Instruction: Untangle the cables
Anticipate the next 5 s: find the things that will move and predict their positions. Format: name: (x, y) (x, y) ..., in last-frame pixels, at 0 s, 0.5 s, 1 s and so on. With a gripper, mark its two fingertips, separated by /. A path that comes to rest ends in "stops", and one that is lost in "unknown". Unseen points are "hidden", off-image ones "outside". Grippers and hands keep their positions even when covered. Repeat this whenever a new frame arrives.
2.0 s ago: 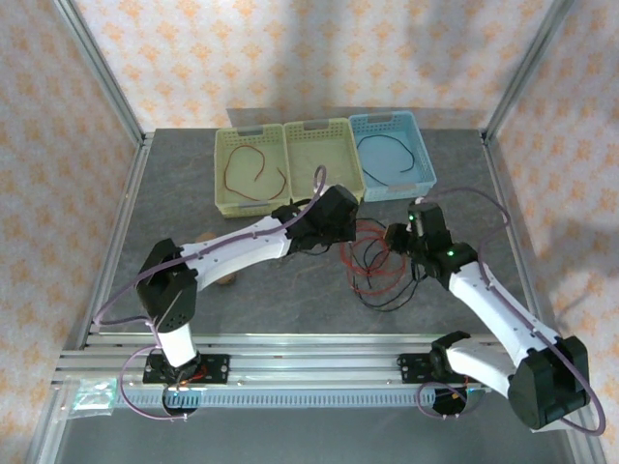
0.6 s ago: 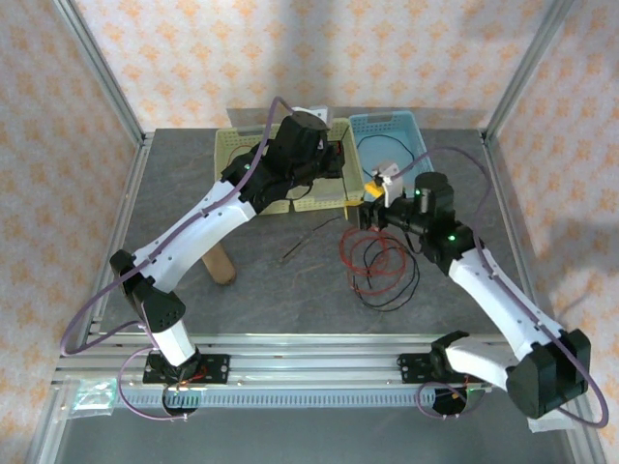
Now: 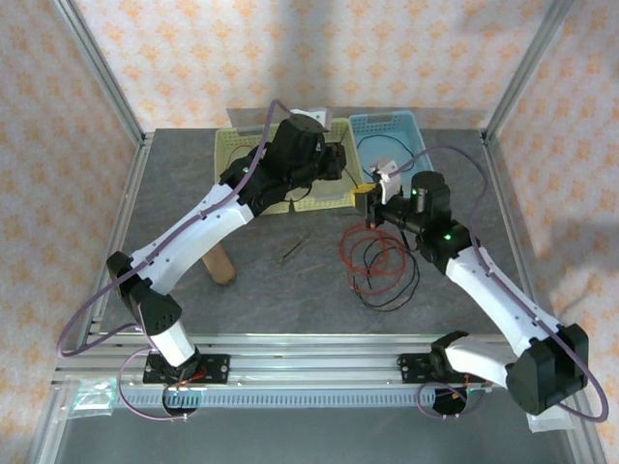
black cable: (360, 188) (403, 166) (411, 128) (399, 142) (387, 157) (385, 161) stops
robot's left gripper: (338, 153)/(341, 153) (304, 160)/(332, 156) (300, 185)/(326, 183) (298, 193)/(329, 190) (280, 194)/(315, 189) (290, 199)/(324, 196) (322, 228)/(347, 230) (343, 241)/(361, 243) (351, 251)/(363, 252) stops
robot's right gripper: (353, 191)/(353, 191) (396, 155)/(396, 155) (404, 117)/(404, 117) (386, 106)/(386, 106) (376, 142)/(381, 143) (371, 141)/(386, 144) (397, 169)/(411, 174) (393, 242)/(400, 245) (387, 254)/(393, 257) (384, 255)/(390, 257) (385, 258)/(386, 258)

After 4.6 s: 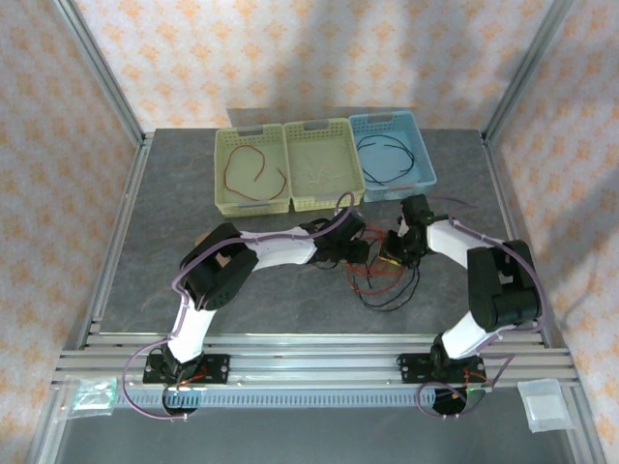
red cable: (372, 251) (374, 238) (375, 225) (375, 209) (373, 190) (372, 185) (373, 186) (366, 183) (357, 143) (317, 143) (279, 163)
red cable: (376, 266) (376, 266) (376, 266) (375, 266) (369, 264) (368, 264) (368, 264) (366, 264) (358, 263) stops
red cable: (370, 252) (370, 252) (370, 252) (370, 252) (366, 251) (365, 250) (365, 250) (362, 250) (352, 249) stops
robot's left gripper: (352, 252)/(364, 253) (350, 254)/(362, 255) (344, 219)/(362, 221) (318, 195)/(346, 204) (327, 189)/(347, 207) (357, 192)/(367, 205) (364, 201)/(365, 201) (366, 176)/(366, 176) (364, 131)/(365, 131) (332, 119)/(332, 119) (286, 141)/(287, 141)
robot's right gripper: (383, 256)/(389, 259) (387, 256)/(387, 256) (399, 212)/(399, 212) (405, 163)/(405, 163) (395, 134)/(395, 134) (387, 139)/(387, 139) (394, 141)/(394, 141) (413, 135)/(435, 145) (396, 175)/(412, 182) (373, 184)/(392, 193) (321, 163)/(344, 169)

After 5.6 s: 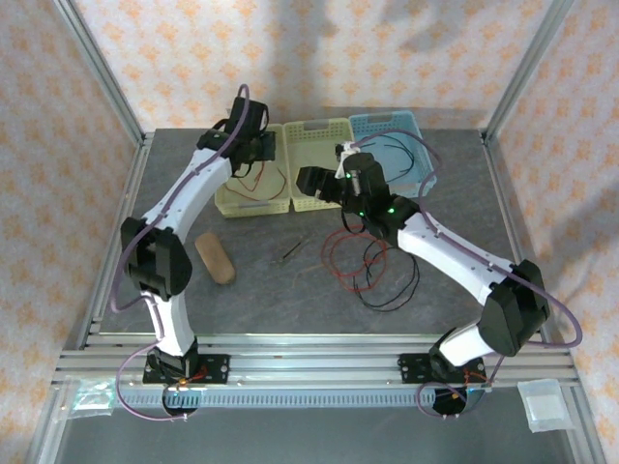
red cable: (358, 263) (358, 263) (358, 263) (358, 263) (358, 263) (358, 263) (358, 263) (357, 263) (356, 239) (356, 210) (351, 166)
robot's left gripper: (262, 145)/(262, 145) (260, 150)/(261, 150) (254, 158)/(265, 158) (289, 184)/(299, 185) (288, 226)/(298, 224) (281, 221)/(290, 218) (281, 213)/(291, 210) (259, 208)/(270, 202) (244, 199)/(272, 186) (257, 198)/(286, 188) (296, 200)/(325, 199)
robot's right gripper: (301, 174)/(324, 177) (316, 176)/(340, 180) (336, 190)/(364, 197) (347, 228)/(365, 232) (333, 251)/(346, 254) (329, 249)/(338, 251) (328, 252)/(336, 253) (332, 252)/(334, 252) (332, 233)/(332, 233) (356, 189)/(356, 189) (347, 152)/(347, 152)

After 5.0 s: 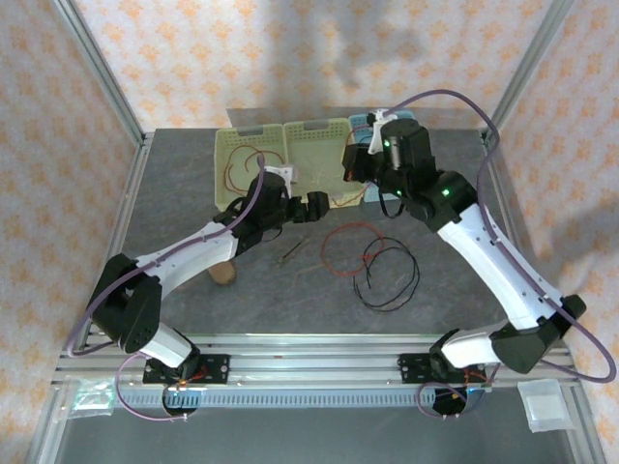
red cable: (351, 166) (332, 160) (314, 157) (293, 164) (272, 171) (259, 175) stops
robot's left gripper: (296, 200)/(325, 199) (296, 178)/(323, 190) (251, 158)/(280, 167) (225, 169)/(255, 170) (225, 179)/(254, 178) (217, 183)/(247, 179) (239, 197)/(269, 194) (296, 229)/(323, 233) (356, 246)/(382, 255) (369, 260)/(393, 269) (369, 261)/(392, 269)
robot's right gripper: (347, 152)/(347, 152) (329, 158)/(329, 158) (305, 150)/(305, 150) (270, 136)/(270, 136) (258, 163)/(258, 163) (252, 153)/(267, 152) (306, 151)/(319, 151) (364, 207)/(373, 209) (418, 265)/(425, 269) (412, 278)/(418, 282) (405, 278)/(411, 283)

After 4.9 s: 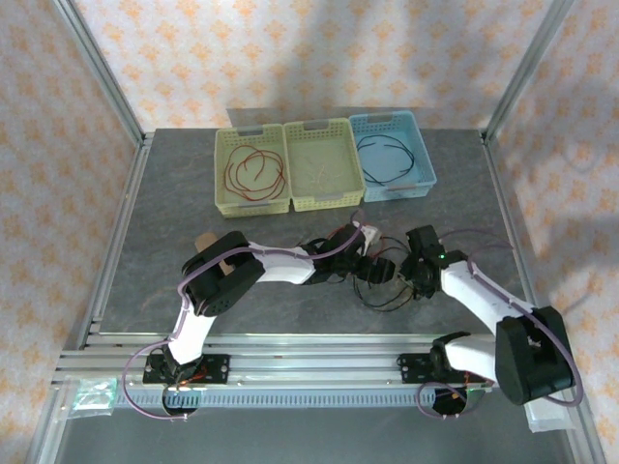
black cable: (389, 274) (389, 274) (389, 274) (387, 274) (403, 223) (391, 218) (389, 189) (388, 161) (389, 146) (389, 141) (386, 150)
black cable: (389, 280) (389, 280) (389, 280) (389, 280) (414, 232) (409, 228) stops
robot's left gripper: (369, 261)/(392, 269) (369, 261)/(392, 269) (368, 261)/(391, 269) (368, 261)/(391, 270) (355, 239)/(378, 244) (344, 211)/(367, 217) (335, 180)/(354, 187) (329, 161)/(351, 167) (305, 173)/(330, 177) (288, 193)/(313, 195) (290, 200)/(317, 203)
robot's right gripper: (406, 277)/(412, 282) (406, 279)/(413, 284) (405, 279)/(412, 284) (409, 282)/(409, 282) (421, 223)/(421, 223) (417, 212)/(417, 212) (411, 200)/(411, 200) (416, 154)/(416, 154) (412, 134)/(412, 134) (406, 123)/(406, 123) (401, 130)/(406, 131)

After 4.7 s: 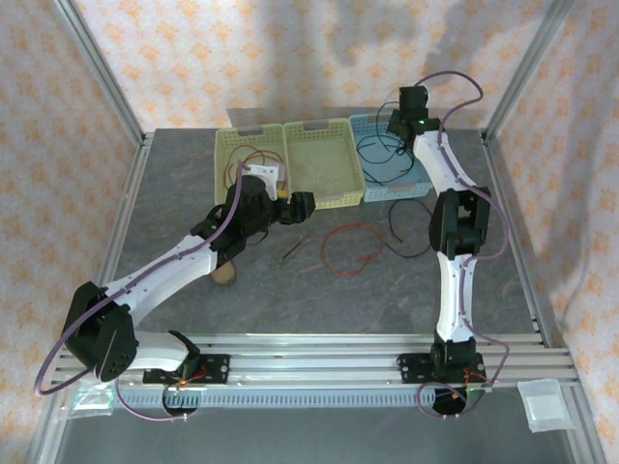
black cable: (388, 140) (384, 157) stops
black cable: (409, 228) (409, 228) (409, 228) (409, 228) (409, 228) (410, 228) (411, 228) (422, 221) (447, 203) (450, 180) (439, 154)
robot's left gripper: (286, 194)/(312, 196) (297, 207)/(324, 210) (322, 214)/(350, 219) (352, 229)/(378, 237) (359, 233)/(384, 241) (360, 234)/(385, 242) (360, 234)/(385, 242) (360, 233)/(385, 241) (371, 210)/(396, 216) (360, 200)/(384, 204) (343, 208)/(368, 211)
robot's right gripper: (405, 124)/(405, 124) (401, 132)/(407, 133) (413, 163)/(419, 165) (423, 228)/(434, 233) (431, 237)/(443, 244) (427, 241)/(437, 247) (432, 244)/(434, 245) (449, 239)/(449, 239) (474, 217)/(474, 217) (481, 187)/(481, 187) (468, 162)/(468, 162)

